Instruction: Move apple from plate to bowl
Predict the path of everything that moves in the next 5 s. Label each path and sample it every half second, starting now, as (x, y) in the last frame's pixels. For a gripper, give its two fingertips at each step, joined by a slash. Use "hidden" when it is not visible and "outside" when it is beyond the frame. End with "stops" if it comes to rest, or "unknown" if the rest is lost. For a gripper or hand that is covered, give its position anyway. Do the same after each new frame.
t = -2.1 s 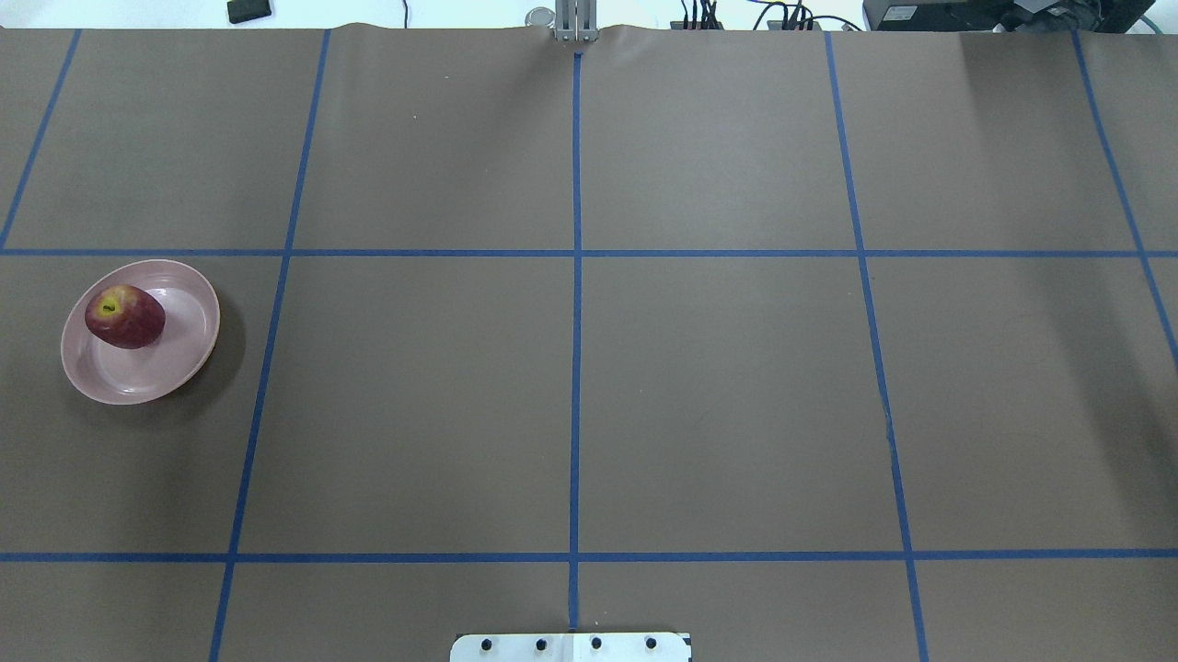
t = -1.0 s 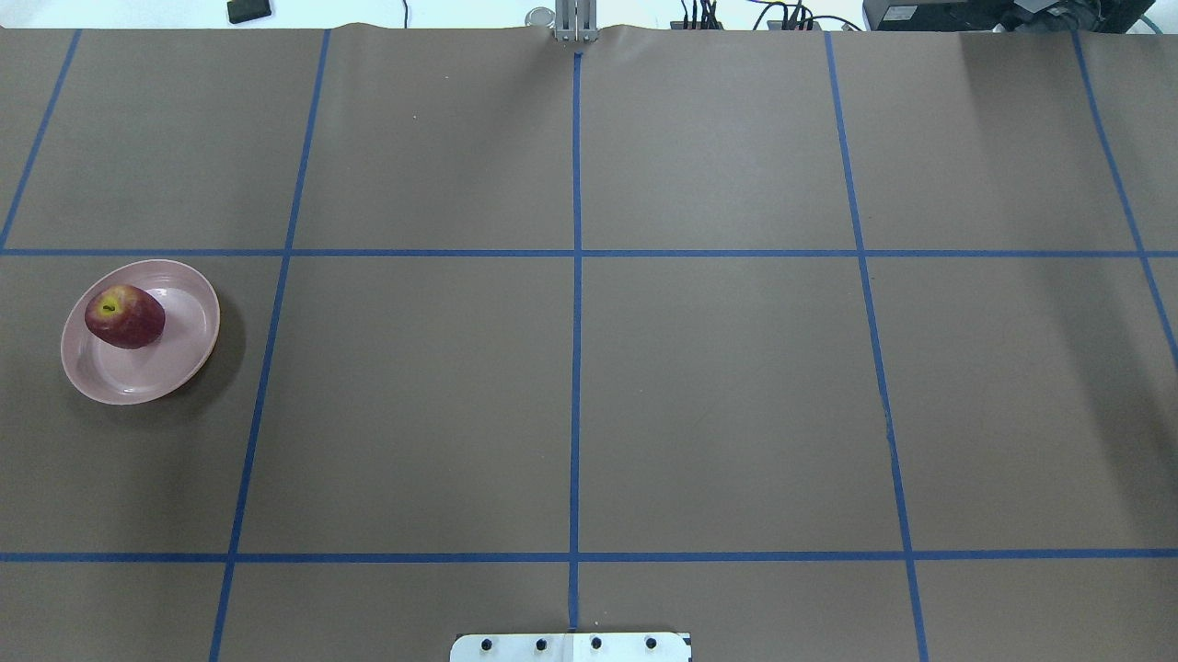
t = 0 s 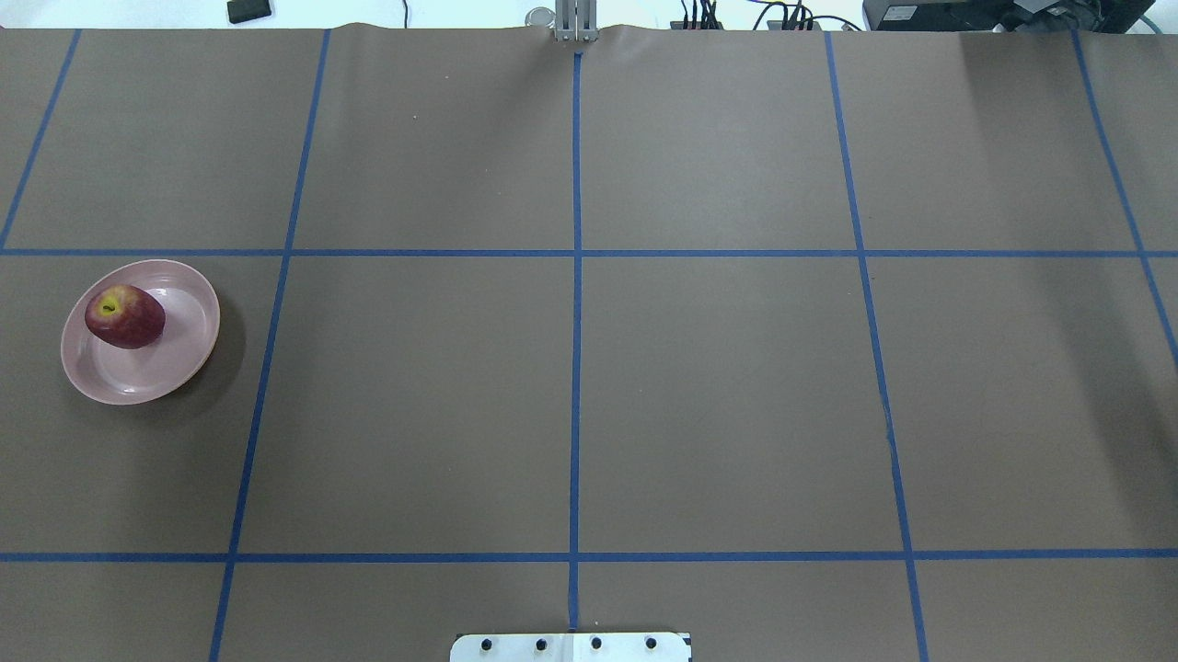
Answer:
robot's left gripper: outside outside outside outside outside outside outside outside outside/(30, 228) (12, 257)/(88, 256) (58, 289)/(130, 288)

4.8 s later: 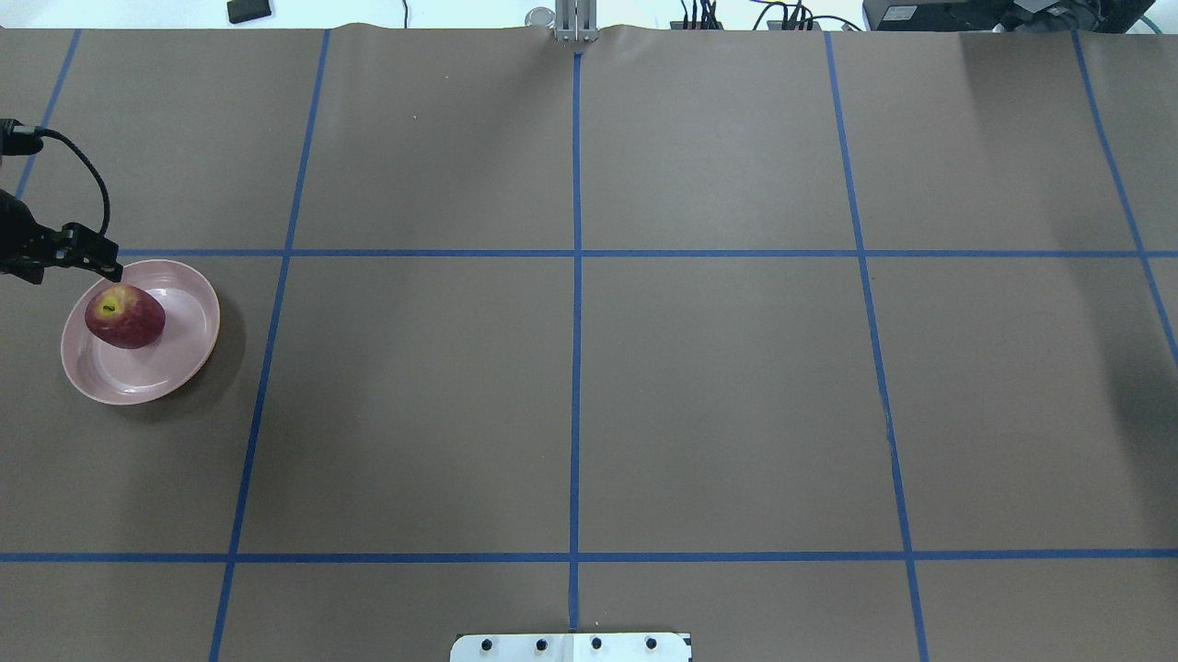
red apple: (125, 316) (125, 316) (125, 316) (125, 316) (126, 316) (132, 316) (154, 304) (187, 274) (215, 254) (248, 246) (297, 255)
small pink bowl: hidden hidden hidden hidden (1136, 145) (1030, 134) (916, 149) (787, 188) (672, 220) (609, 247) (578, 267)
robot's left gripper: (42, 277)/(116, 276) (66, 296)/(136, 295) (74, 300)/(143, 299) (83, 308)/(151, 308) (88, 312)/(156, 313) (102, 311)/(165, 313) (122, 302)/(178, 302) (160, 265)/(220, 263) (185, 248)/(246, 244) (215, 240)/(278, 234) (263, 254)/(325, 247)
robot's right gripper: outside outside outside outside outside (1074, 154)/(1077, 155) (955, 172)/(958, 174) (827, 211)/(830, 211) (719, 231)/(722, 232) (650, 260)/(653, 260) (624, 273)/(626, 274)

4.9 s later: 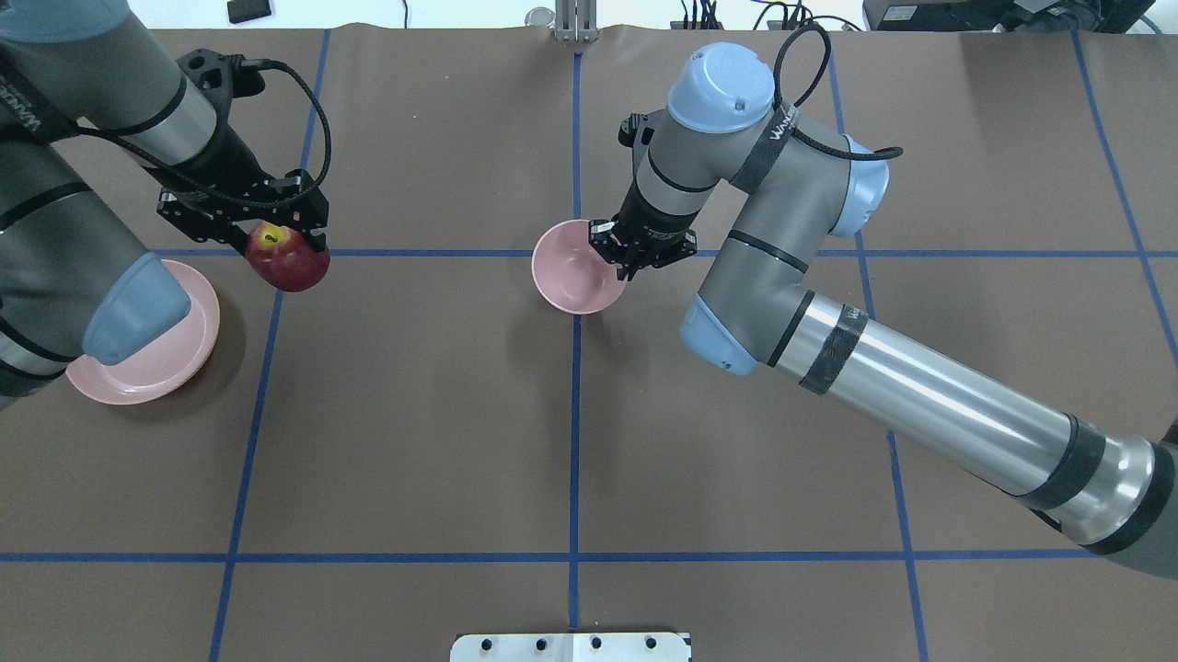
red apple: (287, 256) (357, 250) (427, 245) (496, 242) (559, 247) (578, 266) (580, 274) stops
robot's left gripper: (256, 252)/(319, 245) (290, 262)/(353, 254) (368, 265)/(430, 252) (466, 238)/(526, 222) (529, 250)/(585, 235) (552, 271)/(606, 258) (554, 271)/(607, 259) (542, 264)/(607, 251) (496, 255)/(563, 247) (353, 232)/(426, 238) (157, 237)/(235, 244)
robot's right gripper: (625, 273)/(628, 273) (607, 267)/(635, 271) (622, 194)/(687, 214) (715, 165)/(781, 185) (786, 169)/(852, 183) (813, 179)/(879, 191) (817, 183)/(882, 194) (821, 180)/(886, 191) (879, 166)/(945, 173) (996, 182)/(1060, 178) (1146, 216)/outside

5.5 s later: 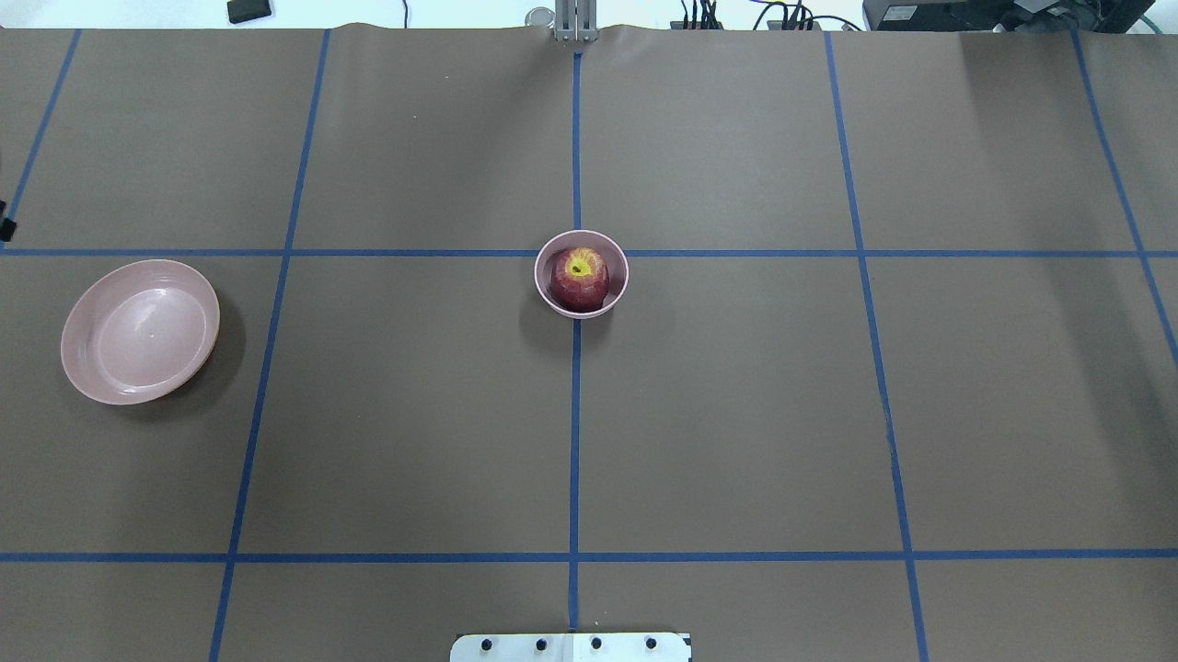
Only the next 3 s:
robot's left gripper: outside/(7, 233) outside outside outside stops

